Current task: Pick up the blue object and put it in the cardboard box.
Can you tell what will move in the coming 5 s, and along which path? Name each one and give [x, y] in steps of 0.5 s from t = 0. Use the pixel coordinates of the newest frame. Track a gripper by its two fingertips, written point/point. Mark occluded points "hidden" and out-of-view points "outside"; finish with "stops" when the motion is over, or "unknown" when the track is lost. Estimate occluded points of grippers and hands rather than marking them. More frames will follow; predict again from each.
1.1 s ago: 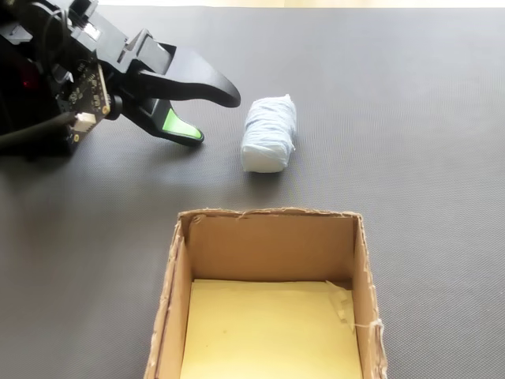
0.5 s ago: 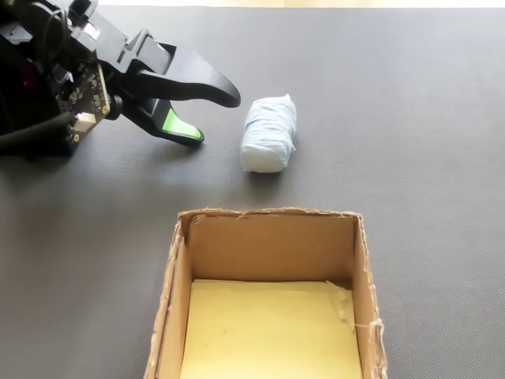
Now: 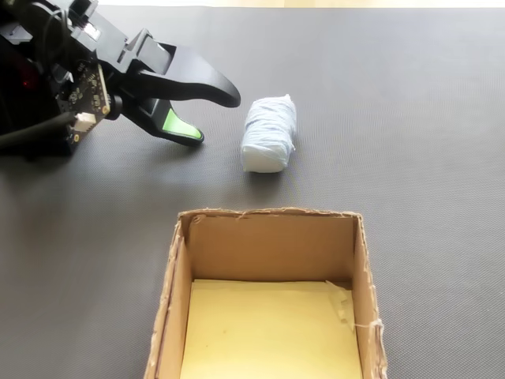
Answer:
light blue yarn roll: [269, 134] [269, 134] [269, 134] [269, 134] [269, 134] [269, 134] [269, 134] [269, 135] [269, 135] [270, 124] [275, 96]
black gripper: [237, 101]/[200, 139] [237, 101]/[200, 139] [237, 101]/[200, 139] [237, 101]/[200, 139] [237, 100]/[202, 139] [250, 88]/[213, 128] [274, 97]/[226, 128] [292, 116]/[241, 135] [294, 129]/[252, 144] [292, 114]/[255, 135] [294, 84]/[259, 112]

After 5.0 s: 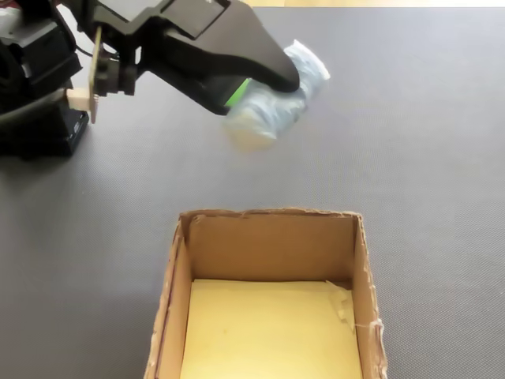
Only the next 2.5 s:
light blue yarn roll: [275, 96] [245, 208] [298, 364] stops
black gripper: [294, 84]/[259, 112] [262, 205]/[252, 210] [263, 189]/[253, 212] [255, 155]/[238, 184] [248, 120]/[222, 157] [240, 85]/[207, 130]

